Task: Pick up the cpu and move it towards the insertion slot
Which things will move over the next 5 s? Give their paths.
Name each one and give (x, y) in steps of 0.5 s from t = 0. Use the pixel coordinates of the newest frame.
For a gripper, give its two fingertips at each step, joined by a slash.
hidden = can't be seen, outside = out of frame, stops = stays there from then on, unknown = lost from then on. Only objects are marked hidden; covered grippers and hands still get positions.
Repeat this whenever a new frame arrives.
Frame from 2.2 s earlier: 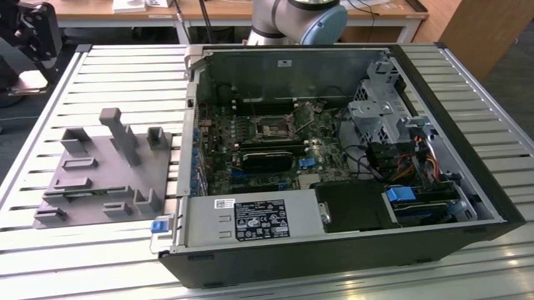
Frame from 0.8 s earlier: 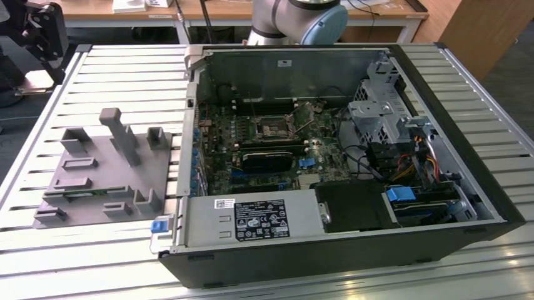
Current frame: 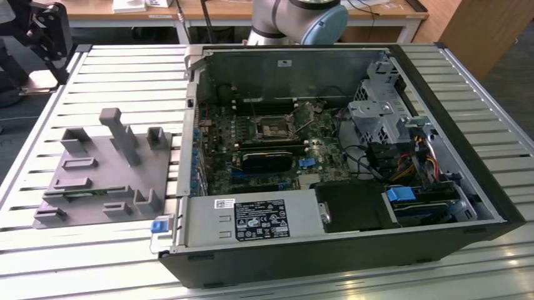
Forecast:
square silver CPU: (39, 82) (42, 82) (44, 82) (47, 82) (49, 81) (51, 81) (53, 81) (55, 81) (57, 81) stops
gripper: (60, 79)/(25, 81) (63, 79)/(27, 81) (65, 79)/(29, 81) (67, 79)/(32, 81) (70, 79)/(34, 81) (72, 79)/(37, 81) (74, 79)/(39, 81) (76, 79)/(40, 81) (77, 78)/(42, 80) stops

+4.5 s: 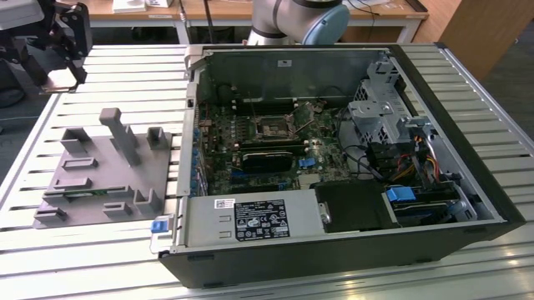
square silver CPU: (59, 81) (61, 81) (63, 81) (65, 81) (67, 81) (69, 80) (71, 80) (72, 80) (74, 80) stops
gripper: (79, 78)/(43, 80) (81, 78)/(46, 80) (83, 78)/(48, 80) (85, 78)/(50, 80) (87, 78)/(52, 80) (88, 78)/(54, 80) (90, 78)/(55, 80) (91, 78)/(57, 80) (93, 78)/(58, 80) stops

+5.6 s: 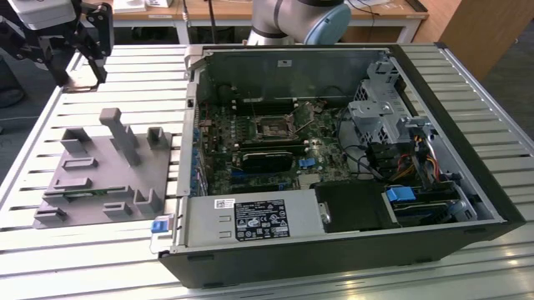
square silver CPU: (80, 80) (83, 80) (85, 79) (87, 79) (89, 79) (91, 79) (93, 79) (95, 79) (97, 79) stops
gripper: (100, 78)/(65, 80) (102, 78)/(67, 80) (104, 78)/(70, 79) (106, 78)/(72, 79) (108, 78)/(74, 79) (110, 77)/(76, 79) (112, 77)/(78, 79) (114, 77)/(80, 79) (116, 77)/(82, 79) stops

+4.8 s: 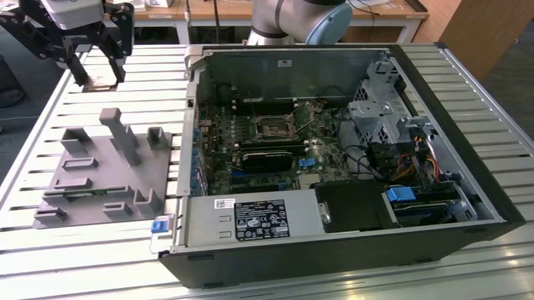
square silver CPU: (99, 79) (102, 79) (104, 79) (109, 79) (114, 78) (119, 78) (125, 78) (130, 78) (134, 77) (138, 77) (141, 77)
gripper: (119, 77)/(85, 79) (120, 77)/(87, 79) (123, 77)/(89, 79) (126, 77)/(93, 79) (132, 77)/(99, 78) (138, 76)/(105, 78) (144, 76)/(111, 78) (149, 76)/(116, 78) (152, 76)/(119, 77) (155, 76)/(123, 77) (159, 75)/(126, 77)

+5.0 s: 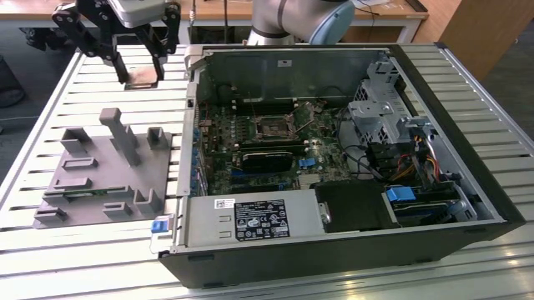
square silver CPU: (141, 77) (145, 77) (149, 77) (154, 77) (159, 76) (163, 76) (168, 76) (171, 76) (175, 75) (179, 75) (183, 75)
gripper: (159, 75)/(126, 77) (162, 75)/(130, 77) (166, 75)/(134, 76) (172, 75)/(140, 76) (176, 74)/(144, 76) (181, 74)/(149, 76) (185, 74)/(153, 75) (188, 74)/(157, 75) (192, 74)/(160, 75) (195, 74)/(164, 75) (199, 73)/(168, 75)

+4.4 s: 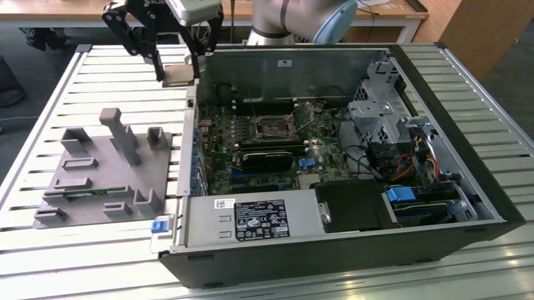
square silver CPU: (179, 75) (182, 75) (186, 75) (189, 75) (194, 74) (198, 74) (203, 74) (207, 74) (212, 74) (217, 73) (222, 73)
gripper: (195, 74)/(163, 75) (199, 73)/(167, 75) (202, 73)/(171, 75) (206, 73)/(175, 75) (210, 73)/(179, 75) (214, 73)/(183, 74) (219, 73)/(188, 74) (223, 73)/(192, 74) (228, 73)/(197, 74) (232, 73)/(202, 74) (237, 72)/(207, 73)

